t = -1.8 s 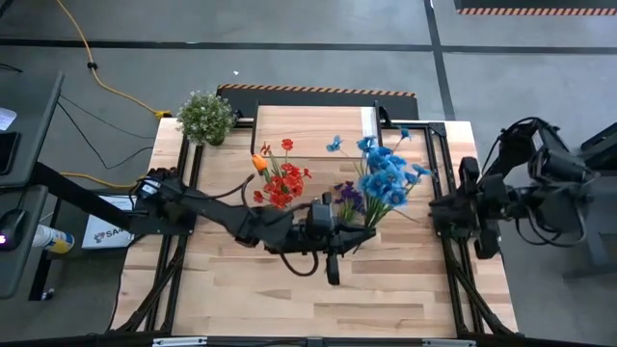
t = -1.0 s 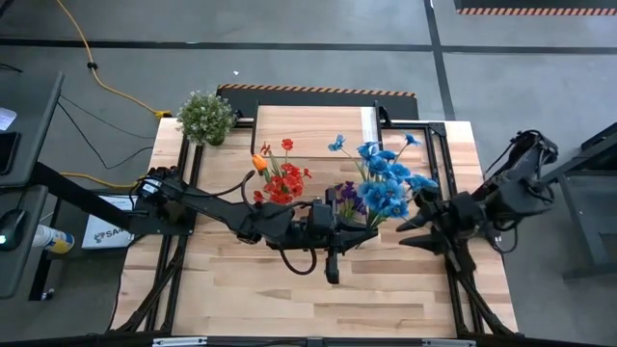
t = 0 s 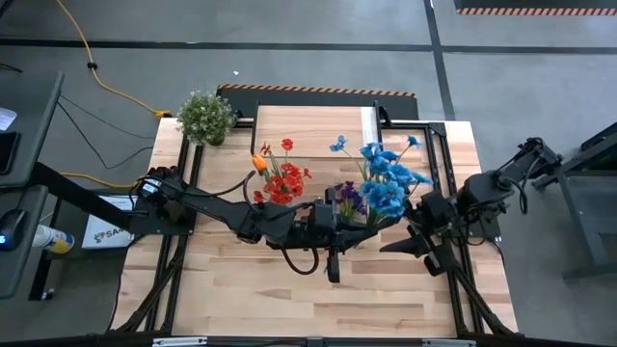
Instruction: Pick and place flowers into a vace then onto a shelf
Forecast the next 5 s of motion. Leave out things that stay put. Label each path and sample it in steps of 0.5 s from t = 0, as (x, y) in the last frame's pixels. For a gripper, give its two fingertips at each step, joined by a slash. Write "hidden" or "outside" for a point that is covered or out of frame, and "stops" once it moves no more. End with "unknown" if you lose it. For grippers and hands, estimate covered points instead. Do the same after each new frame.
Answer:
blue flower bunch: (383, 186) (385, 186) (384, 186) (379, 186) (378, 186) (379, 187) (384, 188) (384, 191) (390, 193) (404, 177) (418, 161)
robot's left gripper: (377, 231)/(377, 234) (377, 230)/(377, 232) (374, 226)/(375, 229) (374, 231)/(374, 233) (374, 231)/(375, 234) (374, 232)/(375, 235) (374, 232)/(374, 235) (373, 232)/(374, 234) (373, 230)/(374, 237) (372, 224)/(375, 240) (373, 238)/(374, 253)
robot's right gripper: (381, 245)/(372, 229) (380, 245)/(371, 229) (385, 243)/(376, 227) (383, 237)/(375, 221) (387, 237)/(377, 220) (372, 234)/(363, 217) (370, 232)/(361, 216) (366, 224)/(366, 223) (365, 220)/(365, 220) (387, 196)/(387, 196) (407, 176)/(407, 176)

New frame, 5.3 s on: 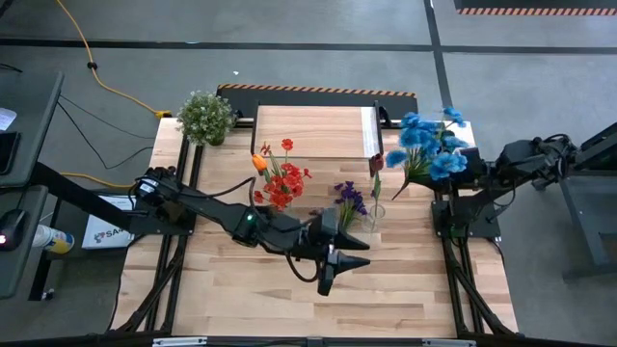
blue flower bunch: (427, 151) (420, 155) (412, 159) (415, 151) (432, 131) (451, 111) (452, 113) (445, 128) (439, 141) (434, 153) (423, 163)
robot's left gripper: (369, 249)/(370, 264) (356, 271)/(358, 285) (347, 280)/(350, 294) (343, 279)/(346, 294) (341, 283)/(344, 297) (339, 283)/(342, 298) (339, 279)/(342, 294) (338, 278)/(343, 292) (338, 278)/(342, 292) (338, 276)/(342, 290) (338, 273)/(343, 287)
robot's right gripper: (408, 177)/(408, 177) (407, 184)/(407, 184) (410, 190)/(410, 190) (419, 178)/(419, 178) (427, 158)/(427, 158) (444, 139)/(444, 139) (444, 145)/(444, 145) (430, 161)/(430, 161) (416, 175)/(416, 175) (410, 179)/(410, 179) (403, 186)/(403, 186)

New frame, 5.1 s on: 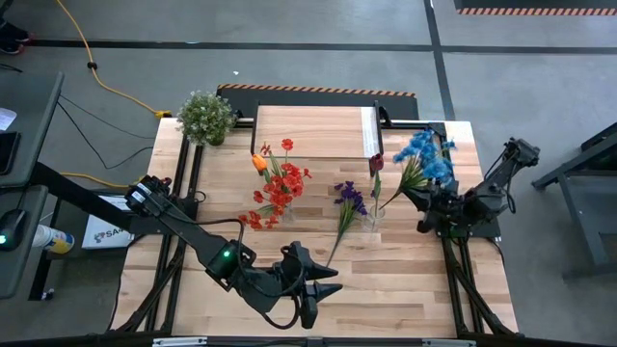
blue flower bunch: (420, 166) (411, 175) (407, 179) (407, 180) (403, 185) (395, 192) (395, 197) (393, 199) (395, 198) stops
robot's right gripper: (400, 188)/(400, 188) (395, 193)/(395, 193) (393, 198)/(394, 196) (392, 202)/(393, 197) (391, 205)/(393, 195) (389, 214)/(390, 202) (388, 218)/(389, 206) (388, 223)/(388, 210) (388, 224)/(388, 211) (407, 226)/(405, 214) (425, 245)/(421, 235)

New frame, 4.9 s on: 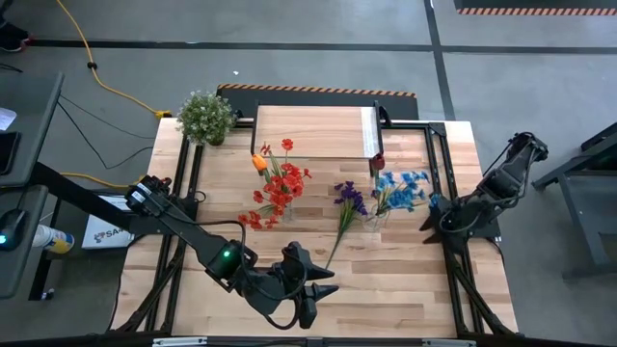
robot's left gripper: (334, 275)/(339, 288) (334, 276)/(339, 289) (335, 281)/(339, 295) (332, 287)/(336, 302) (332, 286)/(336, 299) (333, 292)/(336, 302) (333, 296)/(335, 306) (327, 289)/(328, 301) (331, 287)/(335, 296) (333, 273)/(339, 280) (340, 257)/(346, 264)
robot's right gripper: (423, 243)/(420, 232) (431, 254)/(427, 244) (443, 263)/(439, 255) (452, 271)/(441, 267) (489, 247)/(467, 244) (507, 230)/(483, 225) (506, 231)/(482, 226) (506, 231)/(483, 226) (499, 227)/(476, 221) (493, 229)/(470, 223) (491, 232)/(469, 224)

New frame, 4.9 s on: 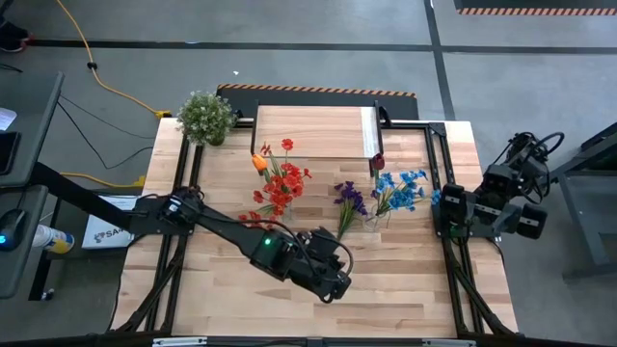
robot's left gripper: (338, 257)/(344, 264) (344, 267)/(350, 274) (335, 284)/(341, 292) (331, 295)/(338, 302) (334, 290)/(341, 296) (335, 283)/(342, 287) (339, 266)/(346, 270) (336, 262)/(343, 265) (337, 260)/(344, 264) (334, 259)/(341, 262) (331, 252)/(338, 255)

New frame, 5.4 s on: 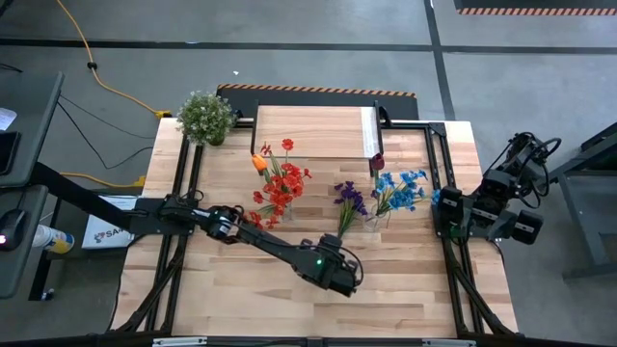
purple flower bunch: (347, 211) (347, 211) (347, 211) (344, 218) (342, 222) (339, 228) (336, 240) (340, 249) (342, 246) (355, 230) (369, 218)
robot's left gripper: (329, 249)/(337, 252) (329, 252)/(336, 255) (332, 256)/(333, 256) (331, 260)/(332, 260) (335, 268)/(335, 268) (326, 274)/(327, 274) (319, 289)/(319, 289) (321, 304)/(321, 304) (323, 312)/(324, 312) (326, 303)/(326, 304) (351, 276)/(352, 276)
robot's right gripper: (486, 239)/(465, 231) (486, 239)/(464, 231) (485, 239)/(464, 231) (486, 239)/(464, 231) (486, 239)/(465, 232) (487, 240)/(466, 233) (487, 240)/(466, 232) (488, 238)/(467, 230) (504, 225)/(482, 216) (496, 234)/(474, 223) (491, 237)/(470, 226)

